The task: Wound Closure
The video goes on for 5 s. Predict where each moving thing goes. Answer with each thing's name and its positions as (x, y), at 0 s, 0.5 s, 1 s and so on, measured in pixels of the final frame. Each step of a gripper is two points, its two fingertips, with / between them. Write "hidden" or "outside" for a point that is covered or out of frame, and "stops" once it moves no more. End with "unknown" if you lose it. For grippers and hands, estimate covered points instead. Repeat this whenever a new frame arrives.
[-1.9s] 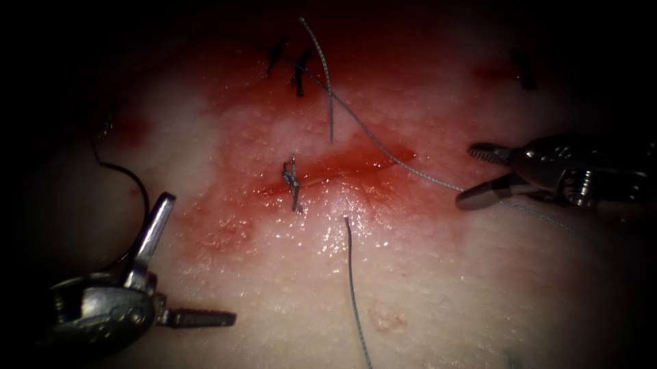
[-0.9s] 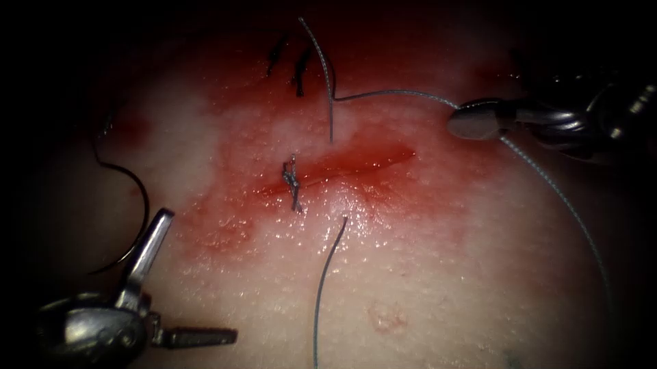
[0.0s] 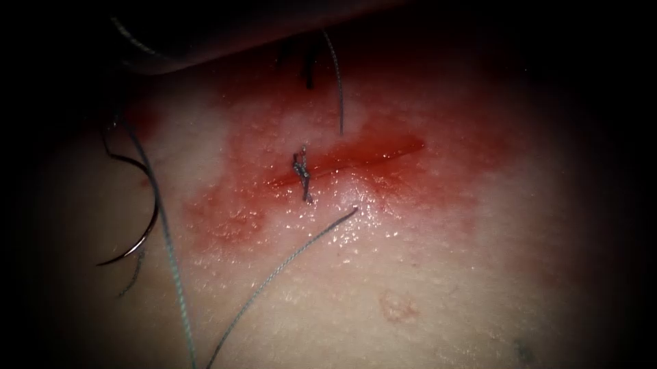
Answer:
teal suture thread: (231, 220) (221, 210) (221, 204) (221, 202) (221, 210) (224, 209) (243, 205) (262, 200) (280, 200) (298, 200) (308, 196)
left gripper: outside (282, 284)/(323, 353) (264, 261)/(297, 343) (235, 247)/(264, 343) (179, 275)/(208, 360) (186, 309)/(190, 321) (215, 288)/(218, 301) (244, 268)/(247, 282) (234, 283)/(236, 297) (223, 298)/(225, 313) (214, 312)/(216, 326)
right gripper: outside outside outside outside outside outside outside (240, 119)/(243, 191) (292, 110)/(302, 166) (344, 101)/(360, 142) (392, 93)/(410, 124)

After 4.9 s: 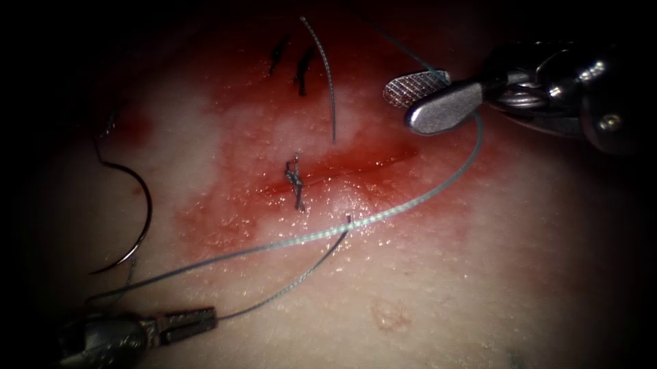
teal suture thread: (313, 200) (289, 180) (266, 160) (267, 154) (282, 162) (282, 164) (280, 174) (276, 190) (273, 207) (279, 214) (287, 220)
left gripper: (215, 311)/(217, 325) (212, 315)/(214, 329) (209, 320)/(212, 334) (220, 321)/(223, 335) (236, 305)/(238, 320) (248, 284)/(250, 299) (241, 267)/(248, 295) (218, 253)/(233, 302) (195, 240)/(218, 308) (171, 248)/(194, 318) (166, 277)/(178, 319)
right gripper: (385, 93)/(407, 123) (420, 94)/(422, 127) (456, 94)/(437, 131) (389, 149)/(385, 206) (296, 207)/(318, 285) (310, 206)/(331, 285) (332, 209)/(348, 275) (349, 219)/(359, 261) (367, 228)/(369, 247) (384, 225)/(385, 240) (392, 222)/(393, 237)

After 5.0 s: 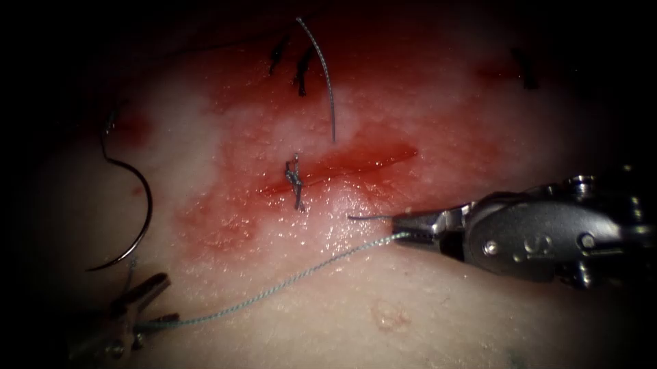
teal suture thread: (287, 220) (282, 215) (284, 215) (287, 215) (303, 181) (316, 156) (321, 151) (330, 147) (339, 143) stops
left gripper: (166, 277)/(178, 319) (152, 279)/(165, 325) (152, 285)/(161, 317) (151, 292)/(157, 310) (168, 237)/(172, 251) (180, 185)/(185, 201) (185, 169)/(190, 184) (207, 159)/(213, 174) (243, 162)/(249, 177) (263, 178)/(269, 193) (272, 184)/(277, 199)
right gripper: (392, 222)/(393, 237) (394, 215)/(395, 230) (395, 215)/(396, 229) (395, 214)/(396, 229) (397, 202)/(406, 254) (449, 167)/(455, 249) (456, 149)/(457, 199) (387, 157)/(387, 170) (318, 155)/(315, 178) (311, 124)/(300, 173) (308, 107)/(297, 173)

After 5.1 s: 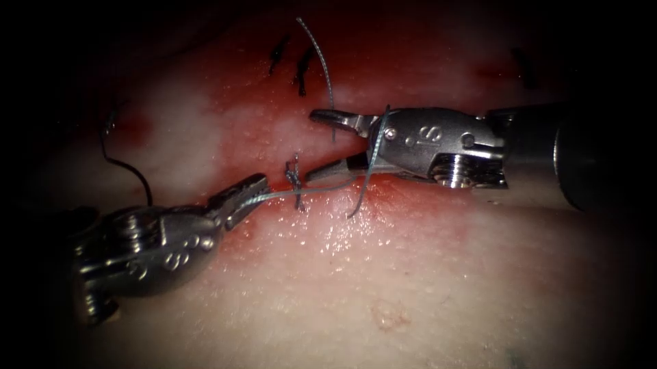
teal suture thread: (339, 144) (334, 149) (331, 150) (335, 143) (341, 140) (346, 138) (347, 132) (341, 120) (333, 115) (328, 117) (327, 121)
left gripper: (264, 177)/(269, 192) (289, 124)/(293, 138) (308, 100)/(309, 114) (308, 137)/(309, 150) (318, 179)/(321, 191) (330, 191)/(333, 204) (335, 174)/(338, 189) (325, 151)/(329, 166) (319, 131)/(323, 146) (313, 121)/(317, 135) (300, 120)/(303, 134)
right gripper: (311, 115)/(306, 176) (289, 169)/(300, 233) (273, 193)/(293, 261) (275, 159)/(291, 227) (295, 136)/(304, 199) (303, 115)/(308, 175) (314, 93)/(308, 143) (325, 66)/(311, 94) (316, 54)/(300, 78) (304, 55)/(290, 81) (304, 58)/(296, 77)

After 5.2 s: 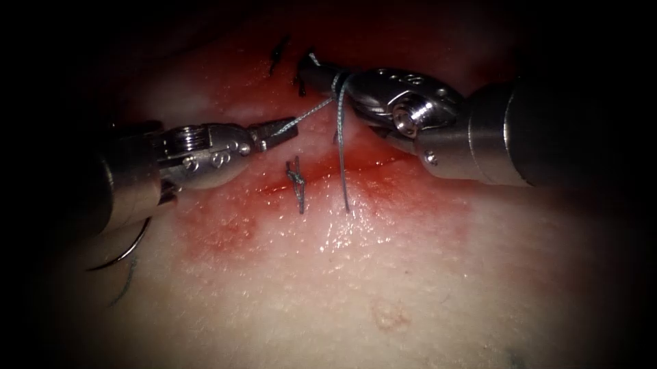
teal suture thread: (326, 123) (325, 134) (323, 140) (325, 128) (332, 130) (337, 138) (343, 147) (336, 155) (325, 162) (306, 171) (285, 179)
left gripper: (295, 120)/(298, 133) (284, 77)/(286, 89) (275, 42)/(276, 54) outside outside outside outside outside (269, 2)/(273, 14) (275, 78)/(280, 91) (284, 173)/(288, 187)
right gripper: (304, 59)/(299, 75) (318, 124)/(311, 137) (331, 184)/(324, 195) (344, 218)/(335, 230) (352, 241)/(343, 253) (356, 256)/(346, 268) (360, 272)/(349, 283) (366, 268)/(344, 301) (372, 260)/(337, 320) (341, 218)/(315, 266) (301, 168)/(289, 194)

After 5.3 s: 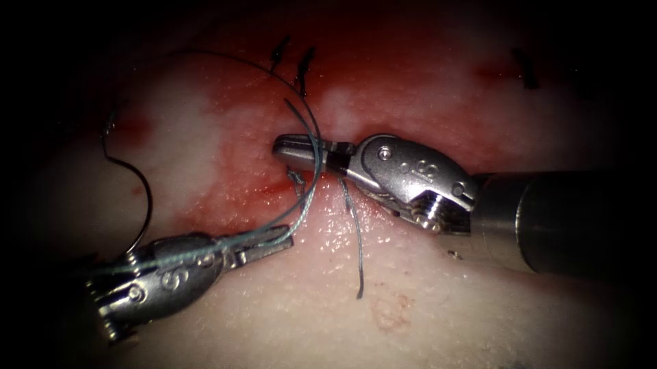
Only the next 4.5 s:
teal suture thread: (272, 184) (278, 175) (285, 164) (287, 159) (287, 159) (287, 164) (287, 174) (262, 179) (259, 195) (253, 205)
left gripper: (288, 230)/(293, 244) (301, 211)/(303, 225) (310, 194)/(311, 208) (322, 184)/(320, 199) (331, 182)/(328, 197) (328, 188)/(327, 202) (323, 208)/(322, 222) (318, 273)/(318, 287) outside outside
right gripper: (277, 138)/(274, 151) (257, 143)/(256, 156) (264, 172)/(268, 184) (282, 233)/(322, 261) (297, 257)/(358, 292) (314, 274)/(373, 302) (343, 295)/(353, 300) (338, 238)/(350, 244) (326, 163)/(335, 171) (310, 108)/(316, 118)

